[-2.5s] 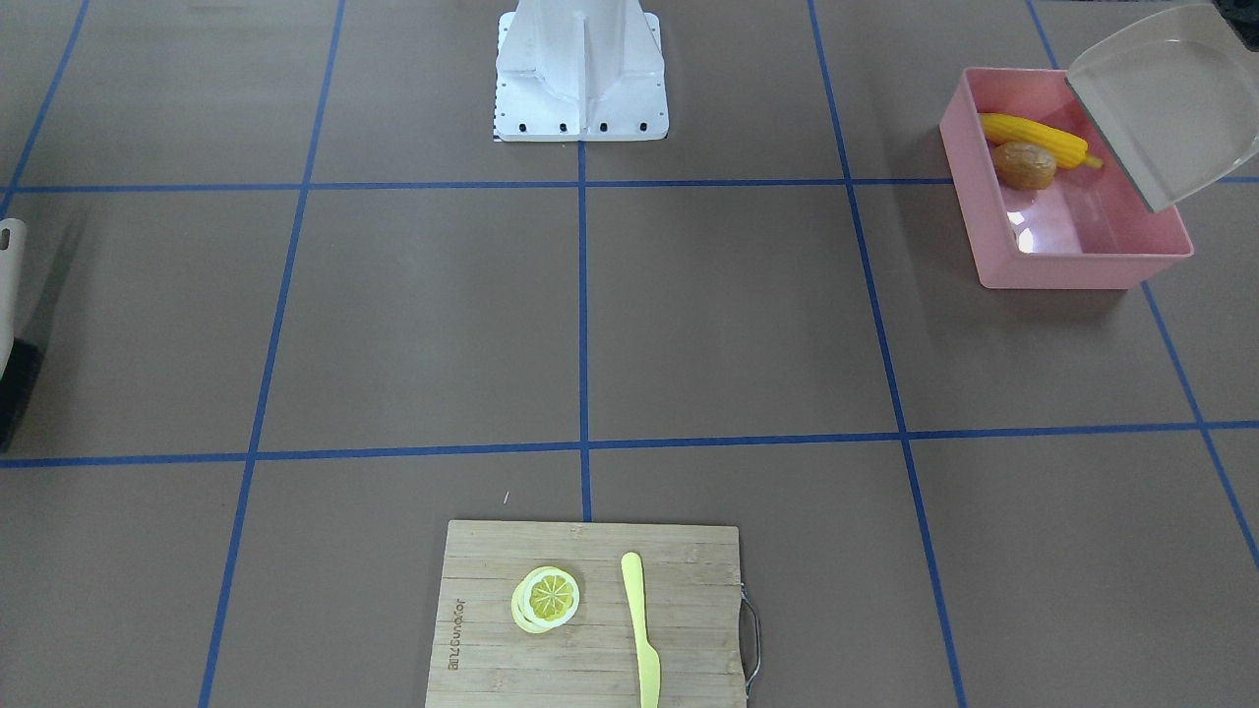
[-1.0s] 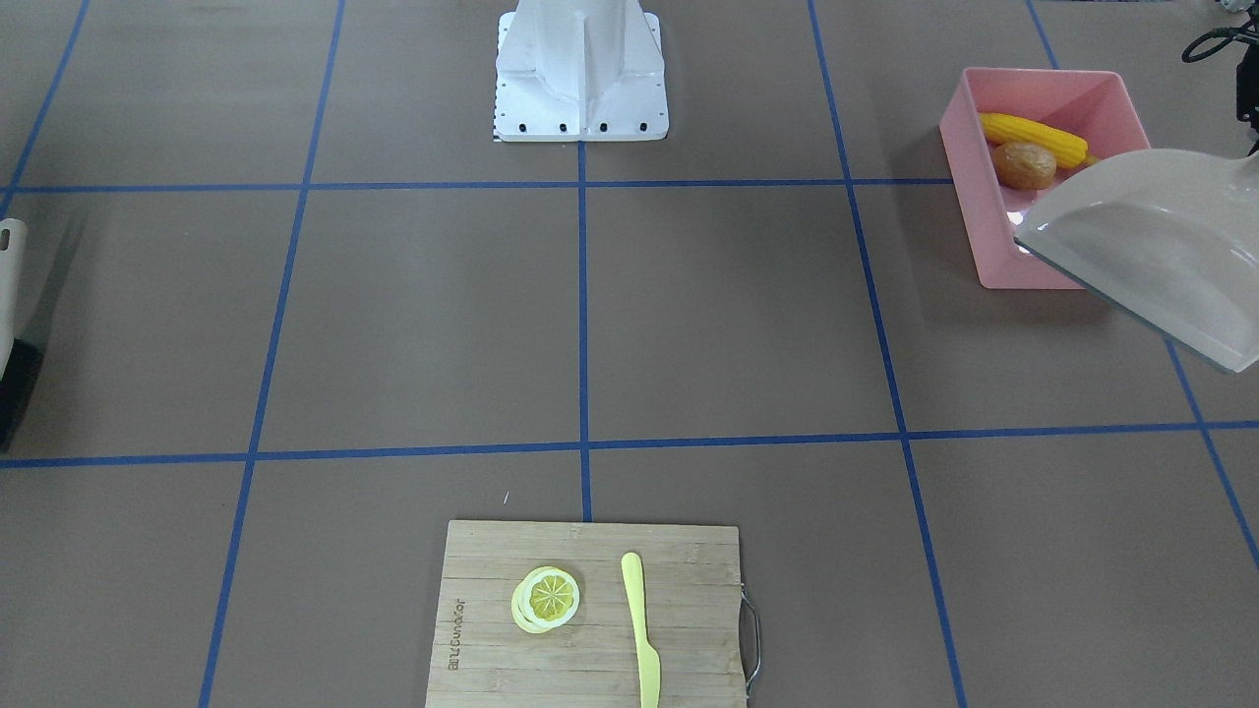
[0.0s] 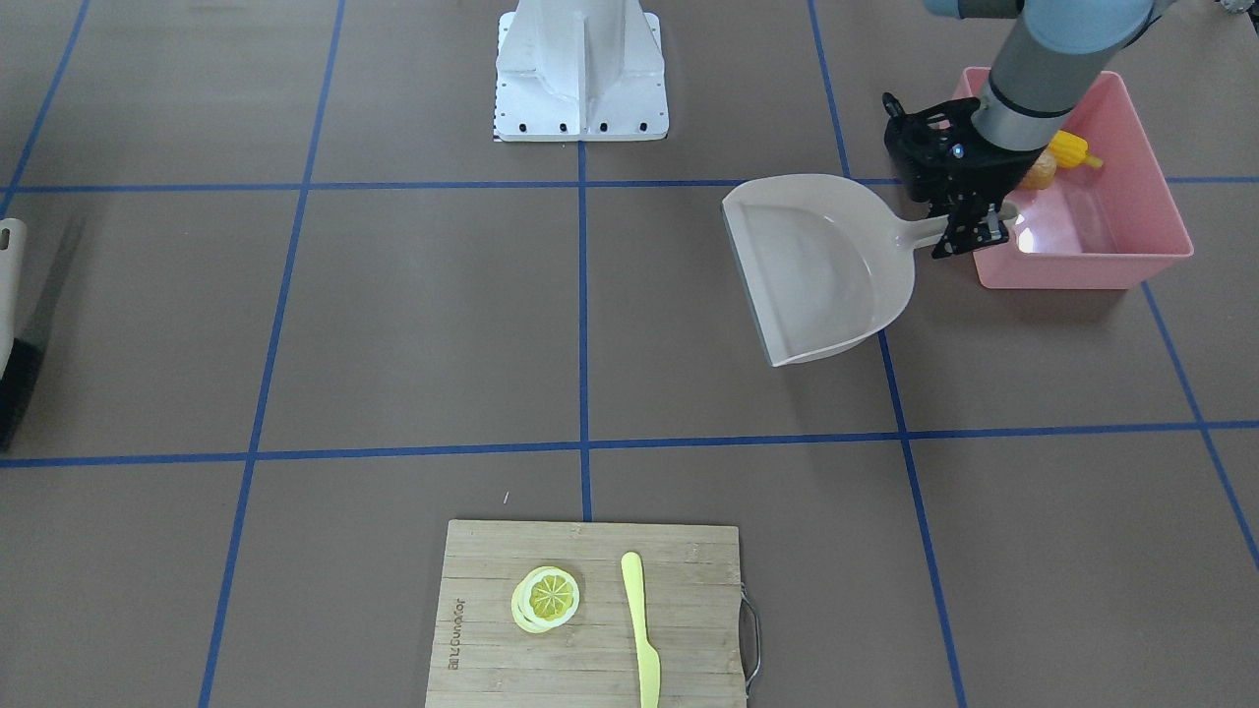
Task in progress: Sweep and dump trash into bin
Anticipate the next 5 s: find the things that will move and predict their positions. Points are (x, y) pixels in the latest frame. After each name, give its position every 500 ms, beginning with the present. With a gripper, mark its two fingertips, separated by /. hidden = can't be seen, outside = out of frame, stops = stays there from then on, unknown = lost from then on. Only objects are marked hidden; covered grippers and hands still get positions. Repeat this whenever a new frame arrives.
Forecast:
beige dustpan: (826, 264) (791, 247) (761, 231) (778, 223) (796, 214) (804, 218) (807, 230) (809, 240) stops
robot's left gripper: (949, 256)/(939, 235) (869, 241)/(861, 221) (855, 227)/(849, 208) (880, 211)/(875, 192) (904, 203)/(899, 184) (901, 214)/(896, 196) (902, 223)/(896, 204) (905, 232)/(894, 191) (908, 230)/(892, 176) (951, 231)/(923, 177) (1072, 246)/(1004, 198)

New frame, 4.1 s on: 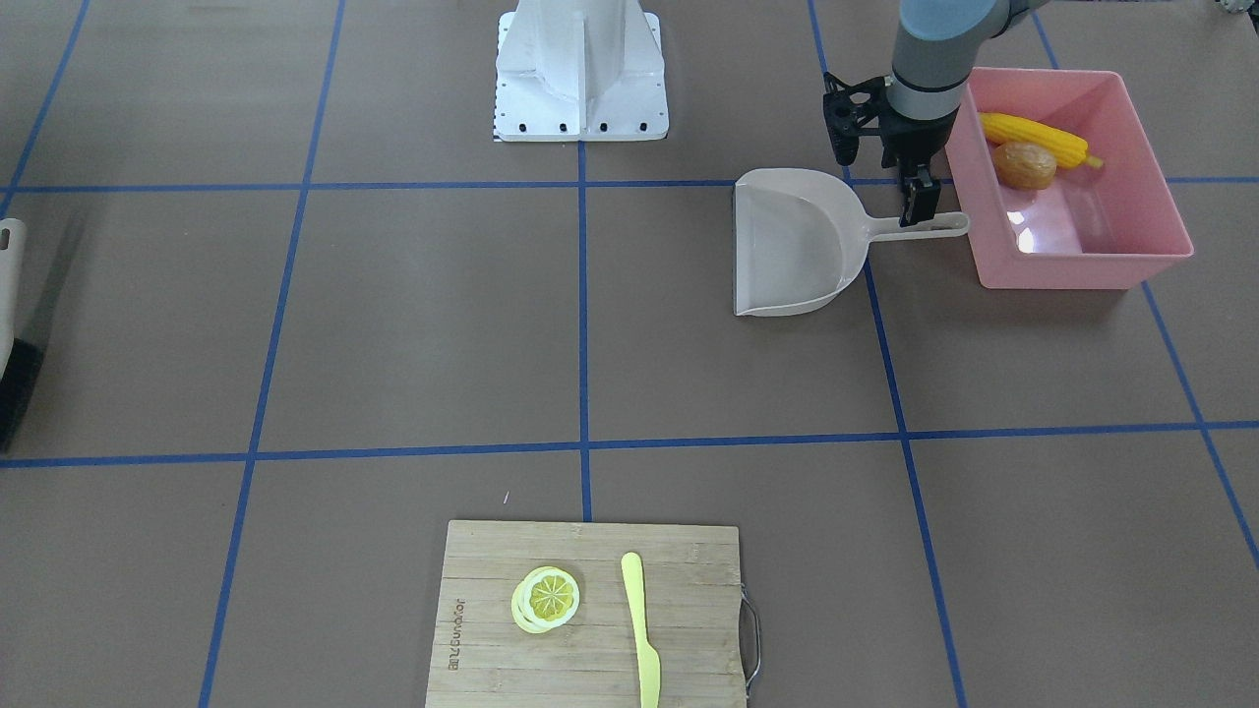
robot's left gripper: (909, 227)/(893, 173) (974, 235)/(940, 180) (1101, 248)/(1024, 204) outside/(1198, 242) outside outside outside outside outside outside outside

